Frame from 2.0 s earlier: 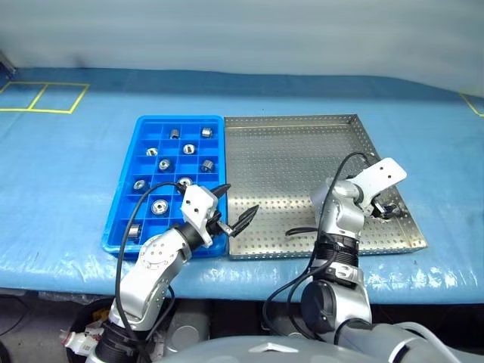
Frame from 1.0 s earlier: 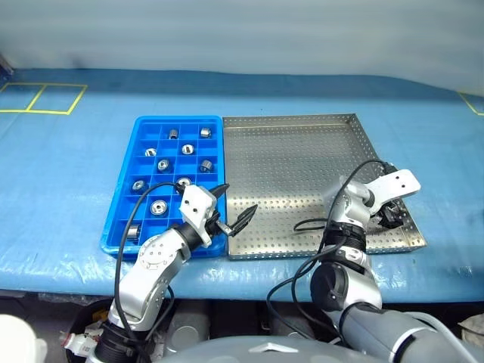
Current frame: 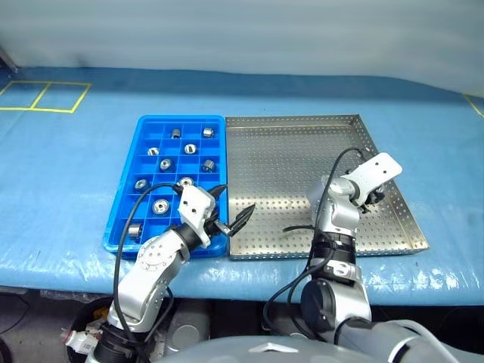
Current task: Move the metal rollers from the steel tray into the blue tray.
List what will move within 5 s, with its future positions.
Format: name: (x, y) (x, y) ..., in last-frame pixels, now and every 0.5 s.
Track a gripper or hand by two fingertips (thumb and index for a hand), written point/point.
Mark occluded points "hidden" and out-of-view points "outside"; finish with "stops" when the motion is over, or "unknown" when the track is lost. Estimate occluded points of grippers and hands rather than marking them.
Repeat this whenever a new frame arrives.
metal roller: hidden hidden (225, 172) (207, 202) (201, 214) (194, 226) (185, 235) (179, 236) (181, 236) stops
metal roller: (186, 183) (185, 184) (192, 181) (200, 180) (198, 181) (196, 181) (188, 183) hidden hidden hidden (184, 184)
left gripper: (228, 185)/(256, 203) (214, 179)/(243, 197) (170, 181)/(200, 200) (155, 203)/(185, 221) (167, 189)/(196, 209) (179, 175)/(206, 198) (201, 159)/(226, 185) (213, 162)/(237, 185) (213, 165)/(236, 188) (198, 169)/(222, 191) (181, 172)/(205, 194)
right gripper: (363, 203)/(377, 194) (290, 155)/(306, 150) (216, 178)/(229, 166) (200, 212)/(213, 196) (217, 206)/(234, 188) (233, 201)/(256, 180) (263, 199)/(292, 180) (284, 203)/(317, 191) stops
human hand: outside outside outside outside outside outside outside outside (258, 200)/(250, 197) (209, 186)/(203, 182) (193, 184)/(185, 177)

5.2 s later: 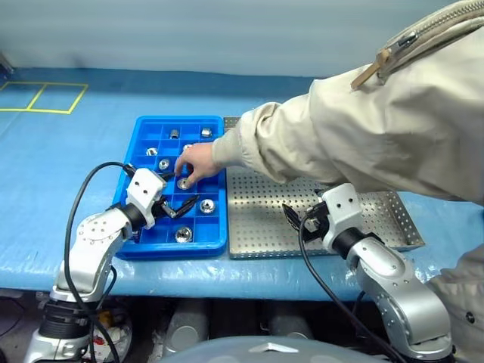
metal roller: (184, 234) (184, 234) (184, 234) (184, 234) (184, 234) (183, 234) (182, 234) hidden hidden (175, 238) (179, 236)
metal roller: (184, 184) hidden hidden hidden (281, 184) (278, 184) (275, 184) (269, 182) (253, 156) (218, 146) hidden
metal roller: (207, 206) (207, 206) (206, 207) (250, 198) (320, 189) (324, 197) (320, 196) (312, 192) (311, 192) (312, 192) (317, 194)
left gripper: (175, 174)/(199, 195) (173, 176)/(198, 198) (178, 176)/(202, 198) (181, 175)/(205, 197) (184, 175)/(207, 198) (208, 169)/(229, 195) (252, 164)/(269, 190) (277, 171)/(293, 188) (258, 147)/(272, 159) (221, 138)/(234, 146) (210, 145)/(225, 155)
right gripper: (282, 203)/(315, 190) (280, 203)/(312, 189) (281, 206)/(313, 192) (282, 208)/(314, 194) (283, 207)/(316, 194) (289, 204)/(323, 193) (301, 204)/(337, 198) (310, 213)/(349, 208) (304, 207)/(342, 202) (293, 200)/(331, 194) (295, 202)/(332, 196)
human hand: (187, 184)/(178, 175) (225, 178)/(218, 168) (221, 197)/(211, 185) (252, 203)/(243, 191) (374, 245)/(368, 232) (463, 327)/(454, 312) outside outside outside outside outside

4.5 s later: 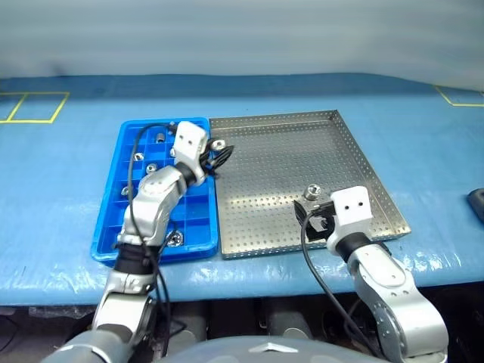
metal roller: (175, 238) (179, 236) (183, 234) (184, 234) hidden (164, 244) (161, 246) (165, 244) (163, 245) (162, 245) hidden
metal roller: (218, 146) hidden hidden hidden (175, 190) (164, 193) (161, 195) (166, 193) (163, 194) (162, 194) (170, 191)
metal roller: (312, 192) (317, 194) (322, 196) (319, 195) (309, 191) (298, 187) (295, 186) (301, 188) hidden (296, 186) (304, 190)
left gripper: (221, 138)/(234, 146) (210, 145)/(225, 155) (199, 152)/(217, 165) (242, 153)/(265, 172) (292, 166)/(311, 187) (295, 176)/(312, 197) (302, 161)/(326, 189) (313, 149)/(339, 175) (305, 168)/(325, 190) (290, 173)/(306, 190) (278, 159)/(299, 184)
right gripper: (293, 200)/(331, 194) (295, 202)/(332, 196) (297, 204)/(334, 197) (317, 213)/(356, 210) (325, 224)/(365, 224) (312, 225)/(352, 225) (306, 221)/(345, 221) (301, 219)/(340, 217) (302, 223)/(341, 222) (302, 222)/(340, 220) (295, 200)/(332, 198)

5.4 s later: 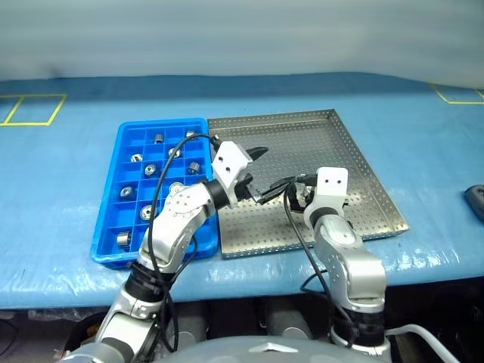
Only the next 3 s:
metal roller: hidden hidden hidden (182, 235) (196, 231) stops
metal roller: (176, 189) (180, 188) (181, 188) (185, 187) (204, 182) (212, 182) (206, 183)
metal roller: (309, 193) hidden hidden hidden (221, 178) (228, 200) (225, 205)
left gripper: (268, 148)/(293, 179) (255, 158)/(279, 187) (244, 162)/(269, 189) (222, 167)/(249, 193) (174, 177)/(205, 199) (181, 176)/(211, 198) (206, 163)/(233, 188)
right gripper: (290, 183)/(325, 180) (292, 179)/(319, 175) (290, 175)/(311, 170) (274, 174)/(289, 167) (215, 184)/(228, 171) (219, 205)/(234, 193) (242, 200)/(268, 181)

